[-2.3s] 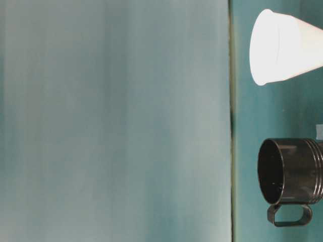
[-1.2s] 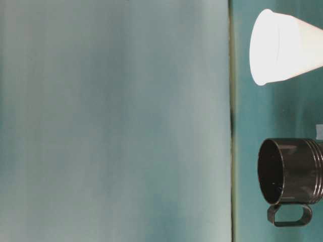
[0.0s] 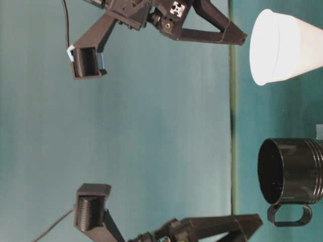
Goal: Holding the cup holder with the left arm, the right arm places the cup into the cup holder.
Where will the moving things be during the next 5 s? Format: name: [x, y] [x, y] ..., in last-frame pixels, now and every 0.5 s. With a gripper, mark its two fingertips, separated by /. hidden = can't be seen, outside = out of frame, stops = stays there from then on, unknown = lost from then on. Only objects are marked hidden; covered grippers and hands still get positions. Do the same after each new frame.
white paper cup: [287, 47] [287, 47] [287, 47] [287, 47] [287, 47] [287, 48] [286, 49] [285, 54] [283, 46] [256, 43] [191, 42]
black cup holder with handle: [296, 174] [296, 174] [296, 174] [296, 174] [296, 174] [296, 174] [295, 174] [292, 170] [286, 165] [276, 148] [257, 130]
left gripper: [261, 220]/[258, 218] [272, 221]/[260, 215] [282, 222]/[262, 213] [296, 222]/[269, 210] [318, 216]/[288, 206] [318, 211]/[291, 204] [316, 211]/[299, 207] [309, 208]/[305, 206] [299, 204]/[296, 202] [288, 187]/[284, 185] [272, 168]/[268, 167]
right gripper: [244, 41]/[246, 38] [252, 44]/[254, 41] [260, 48]/[261, 45] [270, 50]/[269, 47] [283, 46]/[276, 44] [289, 46]/[276, 44] [282, 55]/[272, 52] [275, 62]/[273, 59] [272, 53]/[270, 51] [243, 48]/[240, 45] [180, 40]/[177, 37]

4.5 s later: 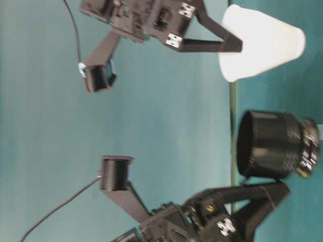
white paper cup: [257, 43] [192, 42] [140, 49] [136, 70] [176, 89] [202, 94] [210, 93] [215, 89] [216, 84] [213, 83] [221, 83]
black cup holder with handle: [276, 148] [258, 131] [245, 115] [244, 106] [246, 103] [247, 101] [248, 97] [248, 93] [249, 90] [249, 89] [256, 91]
left gripper: [288, 188]/[285, 186] [272, 169]/[269, 167] [260, 153]/[257, 151] [258, 144]/[255, 142] [259, 141]/[256, 139] [261, 139]/[258, 138] [261, 135]/[258, 134] [261, 131]/[258, 130] [260, 129]/[257, 128] [260, 127]/[257, 126] [266, 130]/[263, 129]
right gripper: [244, 48]/[241, 45] [181, 40]/[179, 37] [132, 41]/[130, 37] [127, 60]/[126, 55] [160, 82]/[161, 78] [180, 91]/[182, 86] [188, 91]/[190, 86] [194, 93]/[195, 85] [188, 102]/[190, 84] [163, 104]/[169, 88] [151, 94]/[158, 78]

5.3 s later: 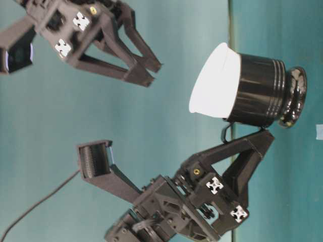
white paper cup: [228, 86] [256, 85] [269, 98] [272, 101] stops
black cup holder with handle: [264, 94] [293, 94] [302, 103] [303, 105] stops
left gripper: [273, 134]/[270, 133] [301, 134]/[298, 133] [319, 142]/[316, 141] [322, 143]/[320, 142] [322, 142]/[316, 141] [322, 135]/[298, 138] [314, 130]/[289, 135] [286, 140]/[264, 143] [271, 161]/[250, 159] [265, 171]/[244, 168] [262, 173]/[243, 170]
right gripper: [151, 83]/[159, 68] [137, 77]/[149, 65] [143, 73]/[156, 60] [148, 70]/[160, 58] [152, 69]/[165, 57] [161, 64]/[171, 53] [166, 60]/[176, 50] [175, 55]/[184, 44] [179, 51]/[187, 41] [182, 48]/[190, 38] [184, 44]/[192, 37]

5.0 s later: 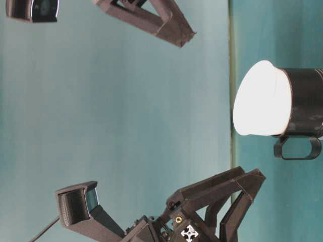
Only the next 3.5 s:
right gripper: [184, 44]/[192, 37] [184, 27]/[189, 23] [187, 23]/[192, 19] [191, 20]/[195, 15] [193, 18]/[196, 12] stops

